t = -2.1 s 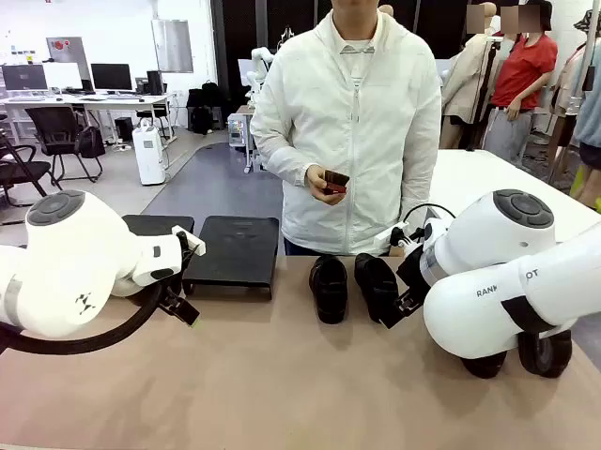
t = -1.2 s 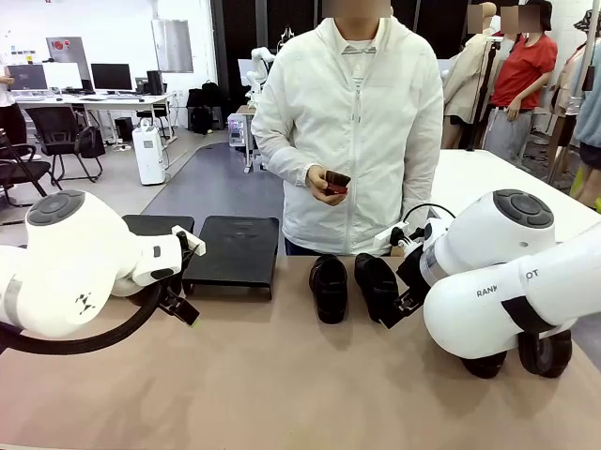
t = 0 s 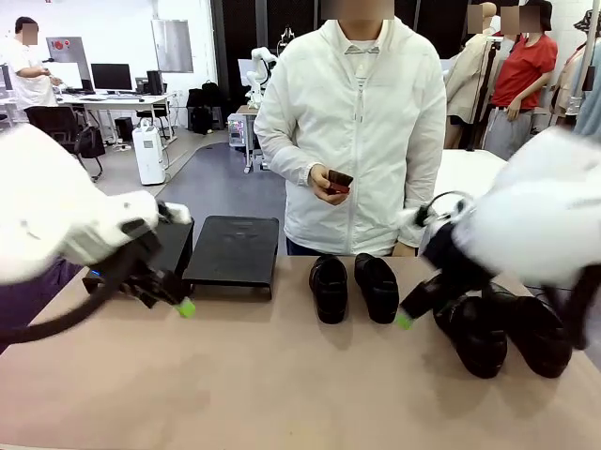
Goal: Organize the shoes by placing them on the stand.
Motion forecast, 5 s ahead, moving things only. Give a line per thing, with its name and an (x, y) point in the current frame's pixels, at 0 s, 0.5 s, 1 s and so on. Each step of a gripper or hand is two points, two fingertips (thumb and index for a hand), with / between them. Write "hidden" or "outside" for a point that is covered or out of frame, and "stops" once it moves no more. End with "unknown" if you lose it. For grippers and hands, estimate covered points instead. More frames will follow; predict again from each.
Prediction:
black leather shoe: (329, 289) (329, 289) (329, 289) (329, 289) (329, 289) (329, 289) (327, 270) (329, 232) (330, 204) stops
red-brown shoe brush: (339, 182) (338, 182) (334, 184) (327, 185) (322, 184) (315, 185) (308, 184) (303, 180) (301, 177) stops
hand on the left: (330, 185)/(347, 196) (330, 185)/(346, 196) (325, 187)/(342, 198) (317, 188)/(334, 199) (312, 188)/(330, 198) (305, 189)/(323, 198) (297, 188)/(316, 196) (293, 184)/(312, 193) (291, 181)/(310, 190) (290, 177)/(308, 187) (295, 173)/(312, 182)
hand on the right: (393, 257)/(398, 268) (393, 257)/(398, 268) (388, 255)/(393, 265) (346, 224)/(345, 237) (332, 238)/(350, 279) (336, 267)/(352, 296) (338, 260)/(348, 284) (341, 220)/(348, 246) (343, 191)/(350, 219) stops
robot's left gripper: (189, 314)/(157, 304) (44, 267)/(23, 272) outside outside stops
robot's right gripper: (430, 312)/(398, 326) (564, 281)/(535, 278) outside outside outside outside outside (598, 285)/(557, 275) (561, 288)/(518, 285) (517, 301)/(477, 298) (500, 305)/(461, 301)

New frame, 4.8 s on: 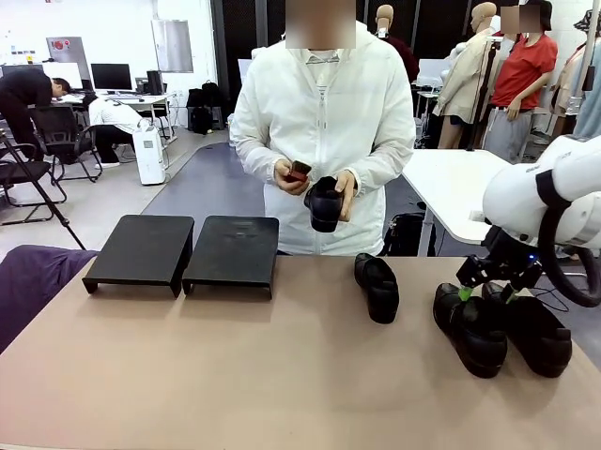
black leather shoe: (470, 330) (470, 330) (470, 330) (470, 330) (467, 330) (469, 328) (499, 319) (535, 309) (561, 308) (586, 306) (546, 310)
black leather shoe: (324, 203) (329, 202) (334, 200) (336, 197) (336, 198) (332, 196) (329, 196) (327, 195) (328, 231) (328, 267) (329, 289)
red-brown shoe brush: (298, 172) (309, 174) (320, 175) (323, 172) (307, 166) (302, 164) (300, 163) (299, 163) (301, 165) (304, 167) (307, 169)
hand on the left: (289, 172)/(307, 185) (304, 174)/(320, 177) (318, 175)/(334, 169) (319, 174)/(334, 163) (300, 169)/(317, 173) (293, 166)/(311, 175) (292, 166)/(310, 174) (291, 166)/(309, 174) (293, 168)/(311, 176) (295, 170)/(313, 178) (298, 171)/(316, 180)
hand on the right: (337, 190)/(343, 218) (343, 189)/(349, 217) (348, 187)/(356, 216) (352, 184)/(358, 214) (352, 184)/(357, 215) (348, 182)/(353, 213) (345, 181)/(350, 212) (342, 181)/(347, 211) (342, 218)/(349, 245) (343, 255)/(351, 279) (352, 271)/(361, 293)
robot's right gripper: (503, 300)/(464, 297) (503, 311)/(463, 306) (510, 316)/(468, 311) (502, 323)/(472, 319) (490, 327)/(480, 326) (488, 326)/(486, 326) (530, 292)/(527, 292) (562, 306)/(559, 306) (499, 297)/(497, 297) (573, 287)/(570, 286) outside

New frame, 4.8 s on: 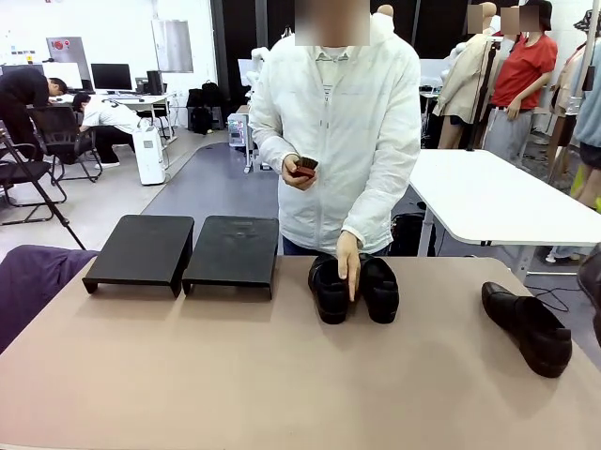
black leather shoe: (599, 305) (464, 318) (327, 331) (276, 341) (265, 346) (273, 360) stops
black leather shoe: (377, 288) (377, 288) (377, 288) (377, 288) (377, 288) (377, 288) (377, 288) (377, 288) (377, 288) (378, 270) (378, 247)
red-brown shoe brush: (305, 168) (311, 170) (316, 172) (315, 172) (313, 173) (312, 175) (317, 175) (322, 175) (328, 175) (333, 175) (338, 174)
hand on the left: (296, 171)/(314, 179) (302, 172)/(320, 180) (309, 173)/(326, 182) (307, 174)/(324, 183) (306, 175)/(322, 184) (306, 177)/(320, 185) (310, 177)/(325, 186) (316, 177)/(331, 186) (321, 177)/(338, 187) (326, 176)/(343, 186) (330, 176)/(347, 186)
hand on the right: (343, 278)/(352, 300) (365, 262)/(374, 282) (387, 246)/(396, 264) (381, 243)/(389, 262) (380, 243)/(387, 262) (379, 243)/(386, 262) (381, 249)/(391, 271) (384, 257)/(398, 282) (386, 265)/(405, 294) (389, 253)/(406, 281) (391, 236)/(405, 263)
robot's right gripper: outside (551, 292)/(549, 291) (357, 329)/(355, 328) (285, 342)/(283, 342) (282, 346)/(280, 346) (289, 346)/(270, 340) (303, 338)/(261, 328) (446, 306)/(405, 304) outside outside/(599, 235) outside

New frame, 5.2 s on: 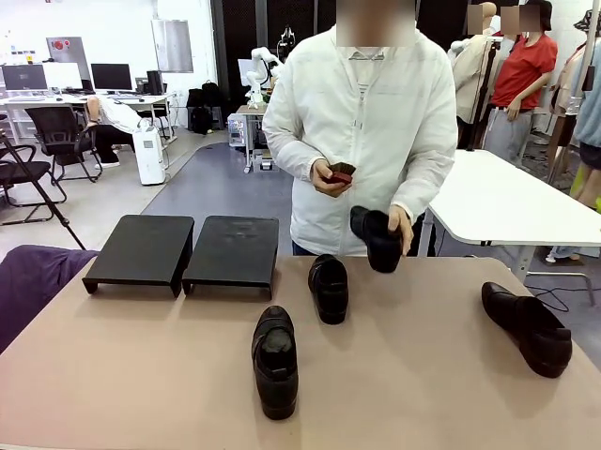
black leather shoe: (378, 238) (369, 219) (360, 200) (357, 194) (357, 193) (361, 196) (369, 197) (374, 198) stops
red-brown shoe brush: (340, 173) (330, 173) (319, 172) (316, 170) (319, 167) (331, 162) (344, 164) (353, 166) (356, 167) (359, 168) (361, 168)
hand on the left: (332, 175)/(349, 186) (321, 174)/(340, 184) (311, 174)/(330, 182) (308, 172)/(327, 181) (311, 166)/(329, 177) (326, 154)/(339, 167) (338, 163)/(356, 162) (346, 168)/(368, 159) (349, 168)/(371, 159) stops
hand on the right: (392, 229)/(405, 255) (381, 207)/(394, 235) (371, 185)/(383, 216) (369, 179)/(380, 210) (368, 178)/(381, 209) (374, 182)/(385, 212) (383, 184)/(394, 214) (388, 185)/(399, 215) stops
robot's left gripper: outside (76, 272)/(40, 283) (265, 303)/(209, 312) (270, 313)/(215, 317) (302, 308)/(258, 311) (317, 337)/(272, 342) (323, 342)/(278, 351) (320, 349)/(278, 357) (305, 358)/(285, 361) (295, 361)/(293, 361) (294, 357)/(292, 358)

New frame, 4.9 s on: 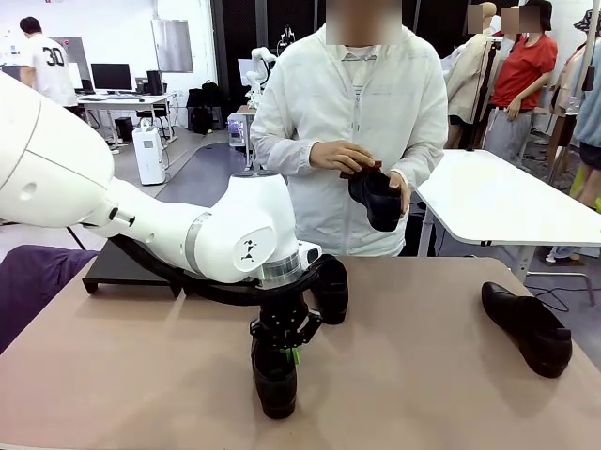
black leather shoe: (274, 361) (260, 337) (239, 324) (247, 330) (193, 246) (180, 231) (182, 227) (196, 230) (204, 235) (207, 241) (210, 246)
hand on the left: (354, 169)/(375, 162) (348, 170)/(373, 158) (346, 171)/(369, 159) (342, 169)/(366, 153) stops
robot's left gripper: (295, 359)/(293, 360) (277, 333)/(275, 334) (247, 316)/(245, 315) (249, 327)/(247, 326) (212, 247)/(210, 247) (186, 230)/(185, 230) (190, 227)/(188, 227) (208, 228)/(207, 228) (217, 229)/(215, 229) (217, 234)/(215, 233) (224, 233)/(209, 231)

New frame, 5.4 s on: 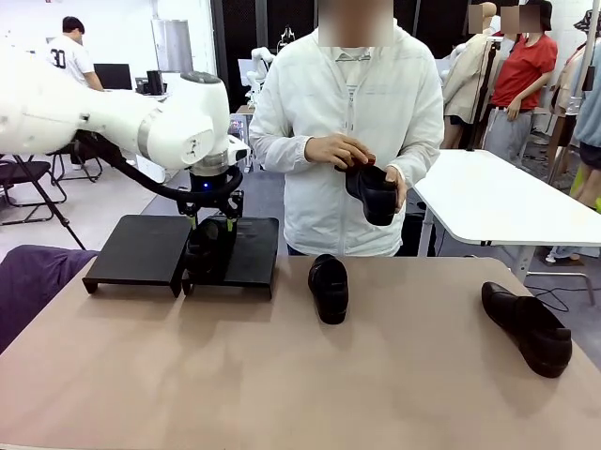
robot's left gripper: (229, 229)/(197, 227) (193, 233)/(151, 236) (114, 233)/(86, 266) (129, 238)/(98, 268) stops
robot's right gripper: outside outside outside outside outside outside (560, 261)/(516, 259) (558, 271)/(513, 278) (545, 302)/(504, 307) (534, 318)/(495, 321) (534, 324)/(494, 325)

